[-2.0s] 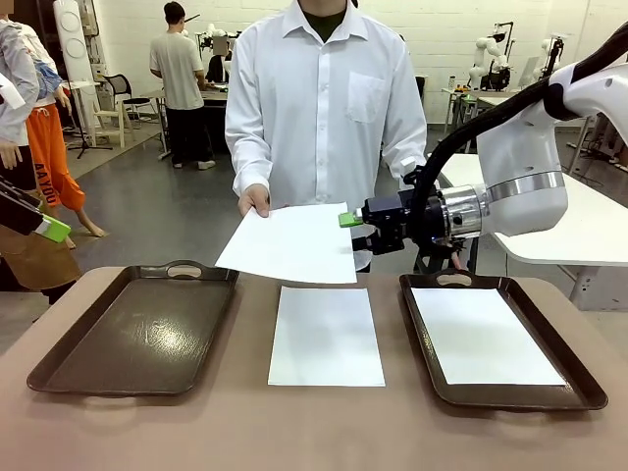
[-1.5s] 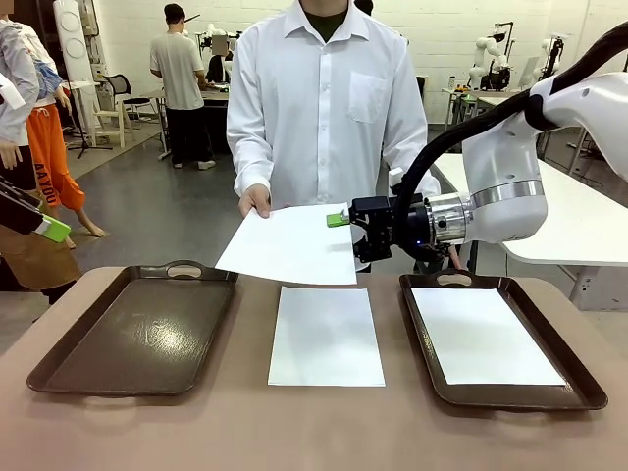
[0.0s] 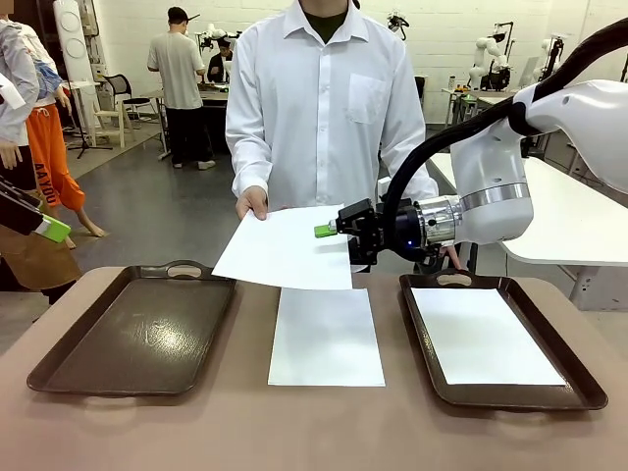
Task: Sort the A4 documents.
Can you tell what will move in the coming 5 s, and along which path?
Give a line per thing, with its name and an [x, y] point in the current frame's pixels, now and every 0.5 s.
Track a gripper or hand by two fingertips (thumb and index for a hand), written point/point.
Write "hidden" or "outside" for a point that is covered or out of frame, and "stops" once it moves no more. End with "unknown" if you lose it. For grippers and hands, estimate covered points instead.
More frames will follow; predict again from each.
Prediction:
white A4 paper sheet: [290, 246] [292, 246] [293, 246] [292, 248] [309, 258] [320, 252] [385, 270] [430, 289] [461, 305] [468, 311] [479, 320]
hand on the left: [262, 218]/[255, 226] [260, 219]/[253, 228] [257, 220]/[251, 229] [257, 228]/[251, 237] [255, 260]/[249, 266] [260, 269]/[253, 275] stops
robot's right gripper: [319, 254]/[315, 231] [320, 245]/[318, 237] [320, 240]/[320, 239] [321, 239]/[321, 238] [321, 239]/[321, 238] [326, 234]/[325, 233] [399, 243]/[399, 242] [450, 272]/[450, 271] [471, 280]/[471, 278] [479, 290]/[479, 289] [503, 297]/[503, 296]

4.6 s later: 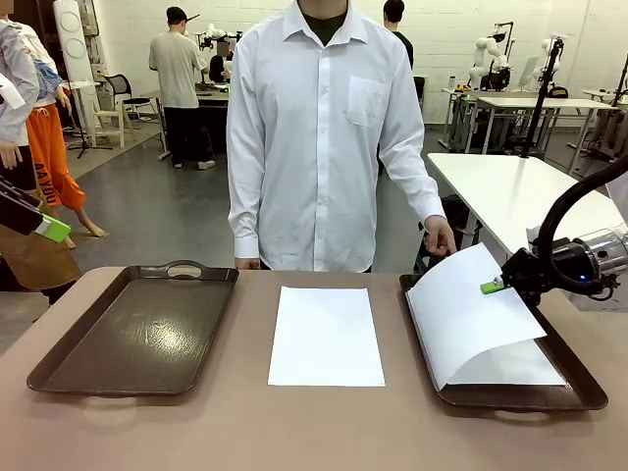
white A4 paper sheet: [469, 312] [481, 323] [486, 330] [485, 332] [481, 332] stops
hand on the right: [429, 245]/[457, 266] [430, 246]/[459, 267] [431, 246]/[459, 267] [431, 246]/[459, 267] [418, 242]/[441, 258] [392, 236]/[403, 244] [387, 250]/[395, 258] [383, 259]/[390, 266] stops
robot's right gripper: [484, 293]/[484, 292] [503, 298]/[503, 298] [503, 316]/[502, 315] [502, 323]/[501, 322] [500, 323]/[498, 321] [512, 324]/[499, 313] [534, 323]/[508, 305] [536, 326]/[508, 305] [536, 326]/[508, 305] [536, 326]/[508, 305] [537, 251]/[512, 249]

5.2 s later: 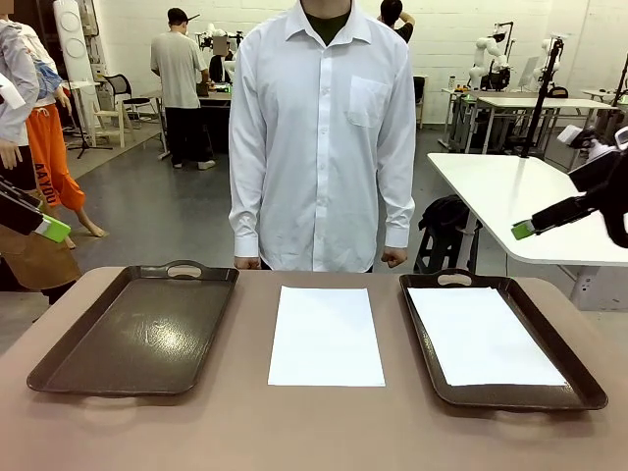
white A4 paper sheet: [326, 336] [326, 336] [326, 336] [326, 336] [326, 336] [326, 335] [326, 334] [325, 302] [336, 248] [340, 226] [335, 226]
hand on the left: [256, 268]/[249, 274] [257, 268]/[250, 274] [257, 268]/[251, 274] [258, 268]/[251, 274] [279, 271]/[266, 281] [296, 276]/[278, 287] [291, 288]/[281, 287] [284, 263]/[279, 265] [293, 229]/[293, 236] [297, 216]/[297, 225] [294, 214]/[289, 222]
hand on the right: [383, 259]/[390, 266] [383, 259]/[390, 266] [383, 260]/[390, 267] [384, 260]/[391, 267] [375, 259]/[381, 269] [367, 260]/[374, 274] [364, 271]/[374, 290] [364, 254]/[371, 277] [366, 231]/[374, 245] [364, 221]/[377, 229] [362, 219]/[375, 226]
robot's right gripper: [533, 230]/[515, 234] [548, 220]/[552, 231] [536, 220]/[541, 236] [532, 225]/[539, 242] stops

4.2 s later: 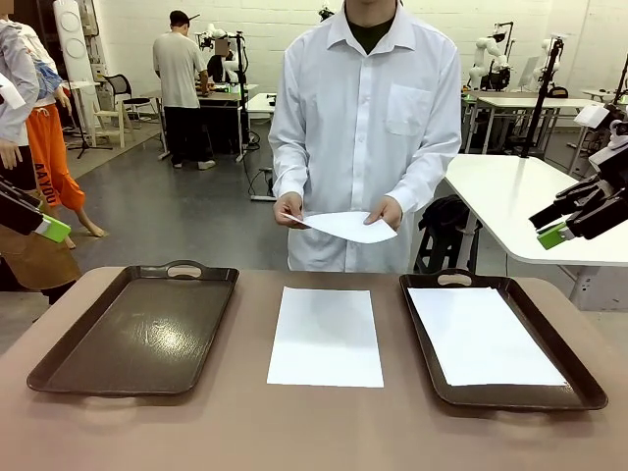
white A4 paper sheet: [342, 226] [338, 226] [333, 226] [336, 226] [341, 226] [345, 226] [340, 224] [334, 223] [330, 222] stops
hand on the left: [299, 218]/[302, 227] [296, 216]/[294, 224] [292, 213]/[285, 221] [271, 221]/[257, 232] [246, 230]/[225, 247] [221, 239]/[192, 261] stops
hand on the right: [366, 223]/[378, 231] [363, 221]/[376, 227] [361, 218]/[374, 224] [364, 217]/[377, 223] [368, 217]/[381, 223] [373, 216]/[386, 222] [365, 214]/[378, 219] [359, 211]/[372, 216] [356, 210]/[369, 215] stops
robot's left gripper: [64, 234]/[38, 208] [64, 234]/[38, 208] [64, 234]/[38, 208] [64, 234]/[38, 208] [64, 234]/[38, 208] [64, 234]/[38, 208] [64, 234]/[38, 208] [92, 242]/[64, 223] [169, 212]/[146, 228] [215, 204]/[195, 228] [240, 196]/[222, 223]

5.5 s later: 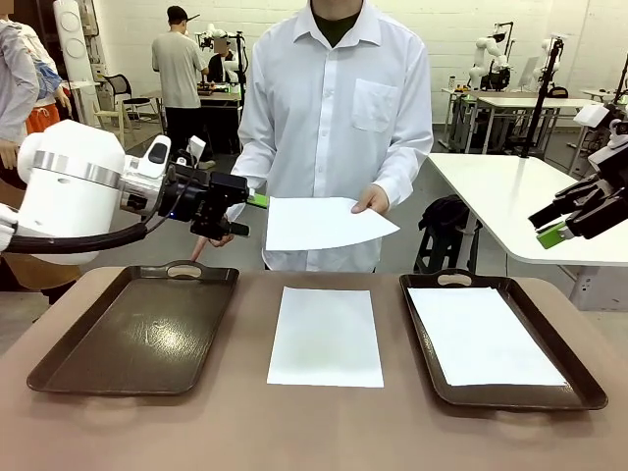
white A4 paper sheet: [325, 223] [323, 223] [322, 221] [322, 220] [322, 218] [320, 220] [319, 234] [300, 242] [289, 246] [272, 251] [255, 256]
hand on the right: [352, 211]/[366, 217] [351, 211]/[366, 217] [351, 210]/[365, 216] [351, 209]/[365, 215] [351, 208]/[365, 214] [351, 208]/[366, 215] [354, 208]/[371, 219] [361, 233]/[367, 241] [377, 269]/[383, 275] stops
robot's left gripper: [269, 205]/[251, 232] [282, 196]/[268, 226] [293, 202]/[282, 235] [299, 203]/[292, 237] [298, 213]/[294, 230] [293, 222]/[293, 223] [291, 223]/[291, 223] [292, 221]/[292, 221] [291, 222]/[291, 222] [291, 223]/[291, 223] [253, 229]/[253, 229]

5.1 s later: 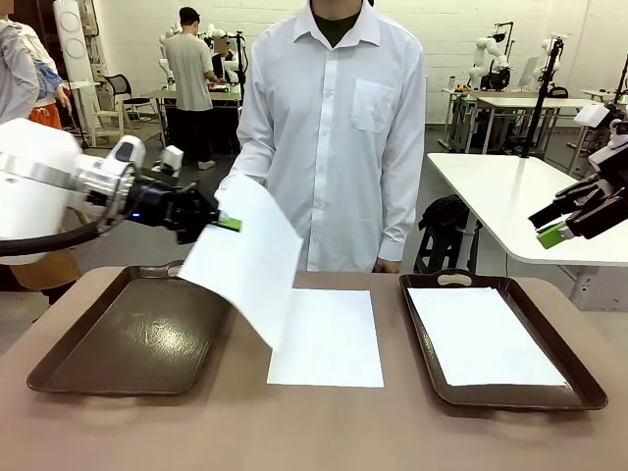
white A4 paper sheet: [251, 257] [199, 287] [172, 298] [155, 302] [157, 314] [158, 327] [158, 331] [156, 329] stops
robot's left gripper: [236, 231]/[236, 231] [192, 261]/[192, 261] [169, 267]/[169, 267] [152, 274]/[152, 274] [149, 278]/[149, 278] [140, 303]/[140, 303] [136, 316]/[136, 316] [129, 313]/[129, 313] [136, 313]/[123, 317] [134, 306]/[99, 314] [136, 296]/[95, 305]

